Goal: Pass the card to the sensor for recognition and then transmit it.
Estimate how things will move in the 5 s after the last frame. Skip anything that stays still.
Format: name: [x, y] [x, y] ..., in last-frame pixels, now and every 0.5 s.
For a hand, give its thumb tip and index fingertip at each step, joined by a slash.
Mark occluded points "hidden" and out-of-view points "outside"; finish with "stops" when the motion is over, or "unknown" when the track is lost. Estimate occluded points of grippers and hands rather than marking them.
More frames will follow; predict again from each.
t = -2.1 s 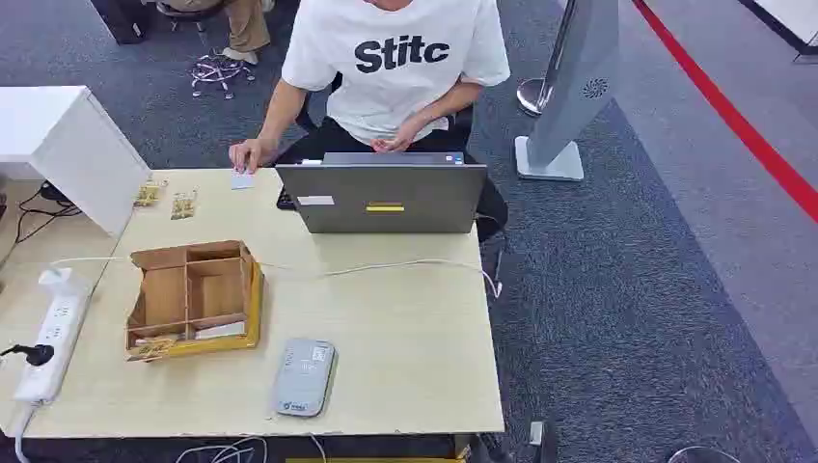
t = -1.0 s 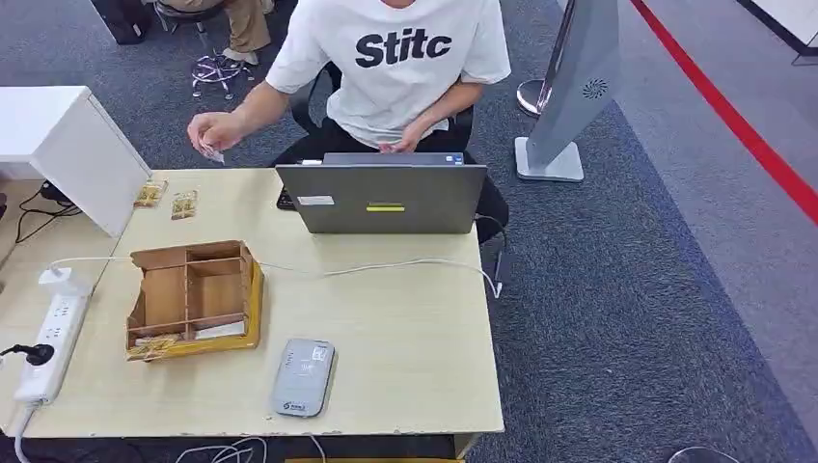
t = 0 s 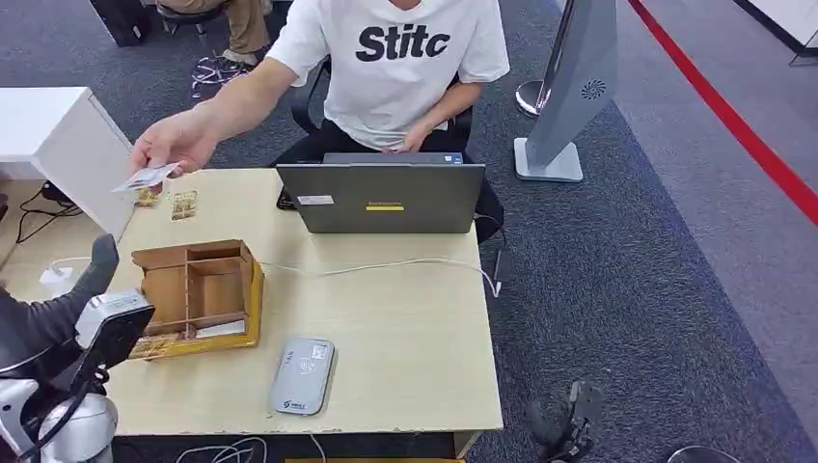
white ID card: [146, 178] [101, 233] [102, 252] [91, 252] [169, 278] [239, 307] [260, 318] [282, 328] [303, 339] [242, 272] [210, 201]
left robot hand: [105, 237]/[3, 271] [107, 253]/[6, 212] [112, 257]/[77, 212] [97, 253]/[88, 244] [175, 278]/[166, 269] [242, 308]/[234, 299] [264, 319]/[257, 310] [286, 330]/[280, 320] [308, 340]/[303, 330] [249, 271]/[240, 261] [215, 207]/[206, 194]
right robot hand: [533, 402]/[574, 384] [530, 404]/[574, 386] [532, 405]/[574, 386] [530, 407]/[574, 386] [532, 409]/[576, 390] [538, 412]/[583, 397] [538, 412]/[582, 397] [537, 412]/[582, 397] [537, 412]/[582, 398] [523, 405]/[566, 385] [511, 399]/[552, 376]
human hand on the left: [155, 168]/[138, 178] [112, 210]/[97, 215] [114, 233]/[100, 235] [133, 252]/[118, 249] [345, 160]/[332, 162] [331, 168]/[320, 173] [348, 157]/[338, 163] [364, 146]/[357, 153] [381, 136]/[376, 143] [251, 166]/[238, 174] [227, 215]/[212, 202]
human hand on the right: [399, 148]/[392, 156] [396, 147]/[390, 155] [403, 150]/[396, 157] [405, 150]/[399, 157] [390, 146]/[381, 151] [389, 146]/[380, 151] [387, 144]/[379, 150] [385, 142]/[379, 149] [383, 139]/[378, 148] [390, 145]/[383, 151] [392, 145]/[386, 151]

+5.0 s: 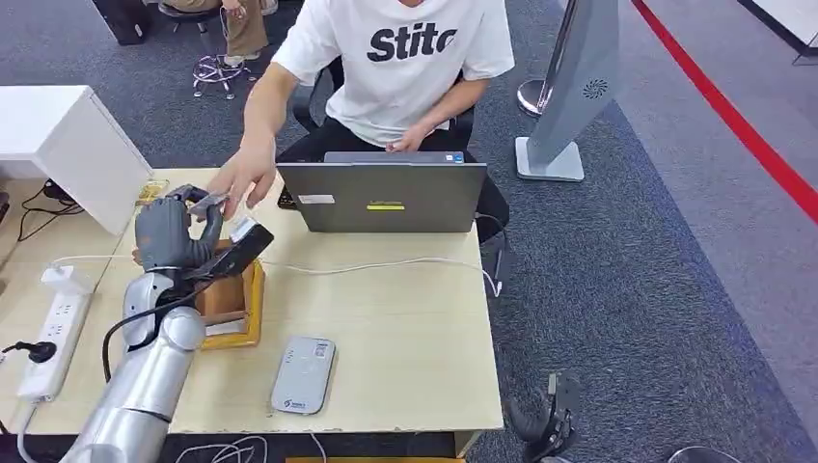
white ID card: [210, 201] [211, 150] [217, 194] stops
left robot hand: [215, 207]/[206, 194] [230, 225]/[188, 162] [236, 287]/[184, 220] [226, 352]/[189, 285] [196, 399]/[173, 329] [176, 400]/[161, 333] [179, 387]/[165, 323] [186, 380]/[170, 315] [171, 377]/[151, 311] [157, 375]/[134, 308] [157, 372]/[136, 305]
right robot hand: [511, 399]/[552, 376] [509, 398]/[551, 375] [515, 402]/[559, 382] [524, 408]/[567, 391] [531, 413]/[572, 397] [527, 411]/[569, 392] [523, 409]/[565, 388] [521, 408]/[562, 388] stops
human hand on the left: [227, 215]/[212, 202] [212, 143]/[204, 143] [213, 187]/[199, 192] [193, 189]/[178, 202] [196, 187]/[183, 200] [197, 188]/[186, 202] [197, 188]/[187, 201] [197, 188]/[187, 201] [197, 188]/[187, 201] [197, 188]/[187, 201] [203, 198]/[185, 207]

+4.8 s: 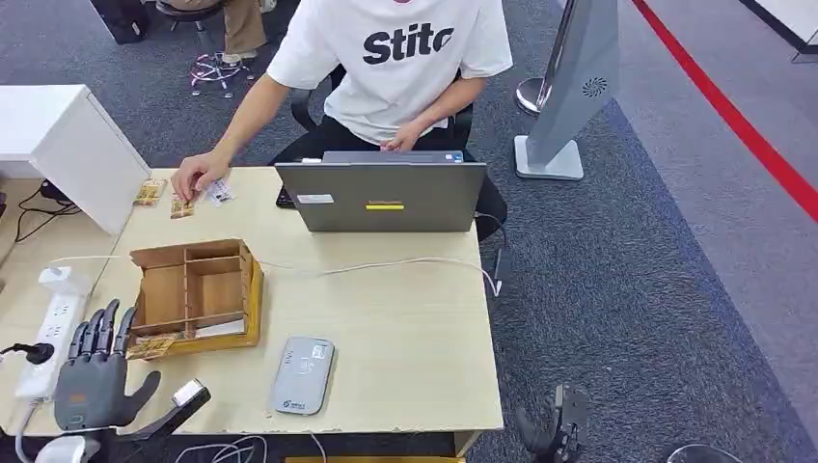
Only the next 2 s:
yellow patterned card: [151, 347] [151, 347] [151, 347] [128, 306] [105, 266]
left robot hand: [156, 373]/[134, 307] [160, 370]/[139, 303] [155, 359]/[143, 315] [128, 316]/[120, 284] [101, 273]/[97, 254]
human hand on the left: [197, 188]/[187, 201] [213, 212]/[182, 216] [231, 242]/[197, 252] [207, 236]/[171, 244] [183, 230]/[146, 237]

